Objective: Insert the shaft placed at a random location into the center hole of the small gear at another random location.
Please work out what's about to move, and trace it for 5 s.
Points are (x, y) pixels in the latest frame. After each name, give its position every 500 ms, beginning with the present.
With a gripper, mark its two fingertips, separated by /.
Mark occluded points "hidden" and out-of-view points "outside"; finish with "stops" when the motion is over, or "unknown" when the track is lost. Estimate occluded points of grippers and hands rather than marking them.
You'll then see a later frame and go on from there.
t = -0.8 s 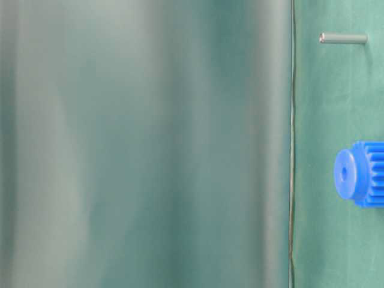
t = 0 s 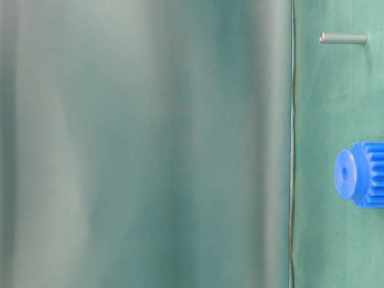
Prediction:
silver metal shaft: (343, 38) (343, 38) (343, 38) (343, 38) (343, 38) (338, 40) (299, 42) (289, 48) (288, 86) (289, 143) (292, 173)
black robot gripper: outside (263, 41)/(250, 43) (300, 46)/(282, 45) (328, 49)/(312, 46) (326, 47)/(320, 47) (321, 49)/(315, 48) (281, 52)/(276, 51) (271, 57)/(267, 56) (270, 95)/(266, 94) (269, 153)/(265, 151) (271, 184)/(267, 181)

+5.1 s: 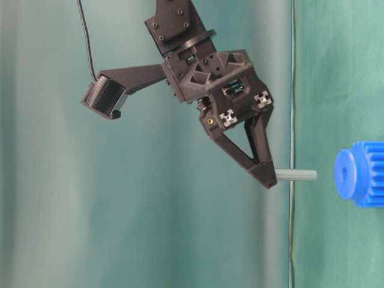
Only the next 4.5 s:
silver metal shaft: (293, 175) (308, 174) (323, 174) (340, 174) (354, 175) (358, 174) stops
black robot gripper: (271, 186)/(268, 183) (286, 186)/(282, 183) (302, 186)/(297, 183) (318, 187)/(313, 184) (332, 187)/(328, 184) (337, 188)/(332, 185) (332, 188)/(326, 185) (300, 191)/(295, 185) (269, 193)/(263, 186) (252, 194)/(247, 186)

